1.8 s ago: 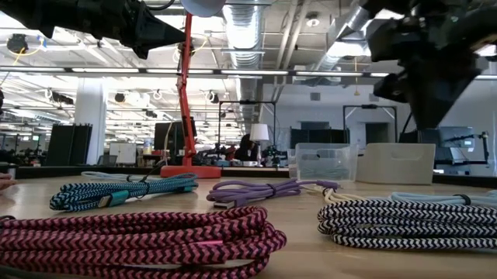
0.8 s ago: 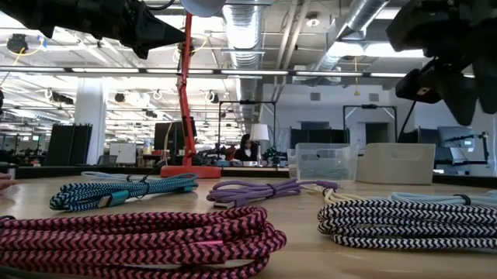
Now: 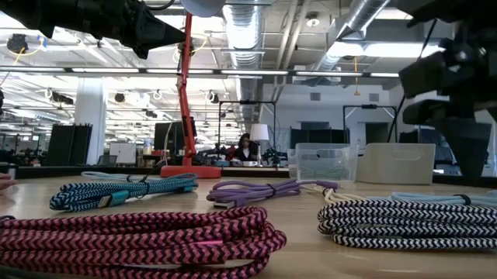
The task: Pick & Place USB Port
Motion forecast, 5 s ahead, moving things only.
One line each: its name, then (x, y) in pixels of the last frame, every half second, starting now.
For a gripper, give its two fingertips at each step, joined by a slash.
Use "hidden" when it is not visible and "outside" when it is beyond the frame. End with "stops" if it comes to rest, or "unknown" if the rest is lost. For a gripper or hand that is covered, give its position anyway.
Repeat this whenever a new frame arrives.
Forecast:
light blue USB cable: (458, 201) (456, 201) (438, 177) (386, 117) (345, 102) (333, 103) (326, 105) (321, 126) (318, 150) (319, 160) (320, 166)
robot's left gripper: (186, 39)/(186, 38) (186, 39)/(186, 38) (183, 50)/(183, 50) stops
robot's right gripper: outside/(477, 181) outside/(481, 205) (479, 187)/(478, 187) (405, 117)/(405, 117) (360, 110)/(360, 110) (333, 106)/(333, 106) (332, 109)/(332, 109) (322, 131)/(322, 131) (316, 153)/(316, 153) (317, 154)/(320, 154) (313, 126)/(314, 126)

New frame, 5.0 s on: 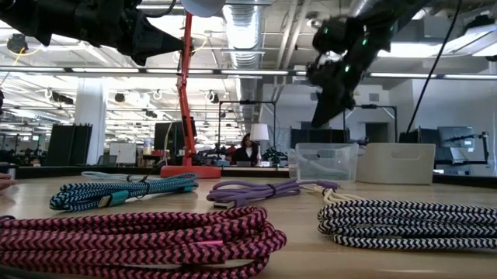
purple USB cable: (267, 191) (267, 191) (267, 191) (267, 191) (267, 191) (267, 191) (268, 191) (266, 188) (245, 162) (248, 105) (276, 91)
robot's right gripper: (313, 126)/(314, 126) (303, 94)/(302, 95) (292, 121)/(289, 120) (304, 128)/(291, 124) (295, 143)/(281, 139) (307, 170)/(292, 165) (301, 167)/(287, 163) (297, 198)/(288, 194) (284, 166)/(283, 166) (277, 104)/(277, 104) (294, 92)/(294, 92)

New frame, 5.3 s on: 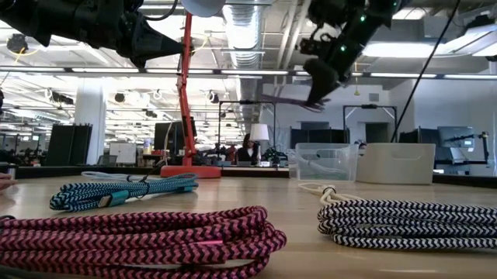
purple USB cable: (294, 102) (306, 115) (318, 128) (319, 138) (318, 147) (316, 153) (315, 157) stops
robot's left gripper: (183, 50)/(183, 50) (183, 50)/(183, 50) (183, 50)/(183, 50) (160, 44)/(160, 43) (138, 43)/(137, 43) stops
robot's right gripper: (308, 104)/(308, 104) (332, 119)/(332, 119) (330, 126)/(330, 126) (325, 132)/(325, 132) (325, 141)/(325, 141) (324, 162)/(325, 162) (319, 136)/(323, 136) (339, 99)/(339, 101) (388, 64)/(381, 74) (450, 25)/(433, 46) outside

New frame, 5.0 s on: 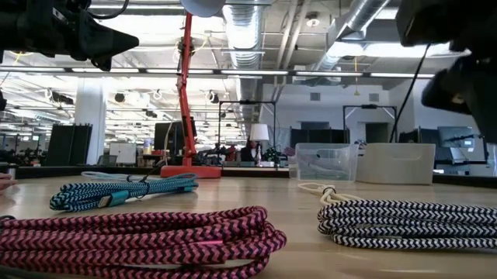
black and white braided cable: (431, 225) (431, 225) (431, 222) (431, 212) (426, 171) (419, 98) (404, 92) (389, 86) (387, 106) (377, 115) (382, 144)
robot's left gripper: (138, 44)/(138, 44) (139, 48)/(139, 48) (142, 58)/(142, 58) stops
robot's right gripper: outside outside outside outside outside (477, 104)/(477, 104) (425, 83)/(425, 83) (417, 90)/(417, 90) (413, 110)/(413, 110) (400, 121)/(400, 121) (399, 145)/(399, 145)

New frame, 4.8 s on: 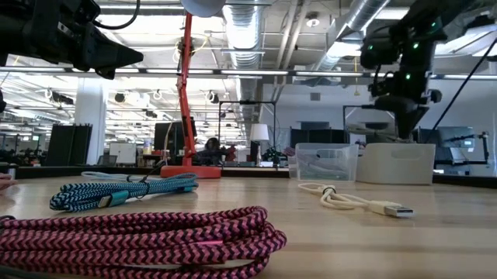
black and white braided cable: (379, 136) (388, 157) hidden hidden hidden hidden hidden hidden hidden hidden hidden
cream USB cable: (349, 199) (349, 199) (349, 199) (349, 199) (349, 199) (349, 199) (349, 199) (349, 199) (345, 198) (328, 195) (310, 191)
robot's right gripper: (402, 137)/(402, 137) (400, 152)/(400, 152) (401, 154)/(403, 153) (401, 142)/(403, 141) (375, 127)/(374, 128) (353, 123)/(349, 124) (328, 137)/(322, 134) (335, 163)/(318, 155) (344, 167)/(322, 158) (341, 192)/(325, 185) (332, 193)/(330, 192)

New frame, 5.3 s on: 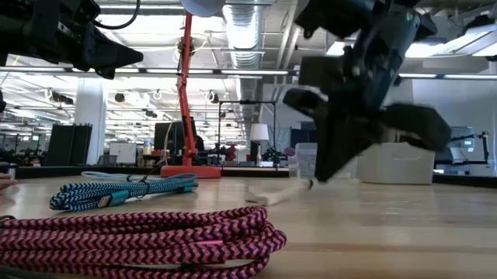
cream USB cable: (300, 188) (286, 112) (300, 116) (313, 129) (315, 148) (314, 152) (317, 160) stops
robot's left gripper: (142, 60)/(142, 60) (142, 60)/(142, 60) (142, 60)/(142, 60) (142, 60)/(142, 60) (142, 60)/(142, 60) (142, 60)/(142, 60) (142, 79)/(142, 79) (142, 103)/(141, 104) (140, 131)/(137, 133) (152, 114)/(151, 115) (153, 112)/(152, 113)
robot's right gripper: (321, 178)/(321, 177) (295, 110)/(295, 110) (307, 113)/(307, 113) (321, 124)/(321, 124) (327, 149)/(327, 149) (317, 134)/(318, 134) (311, 70)/(313, 71) (354, 28)/(354, 30) (397, 33)/(396, 35) (417, 21)/(414, 25) (413, 35)/(410, 38)

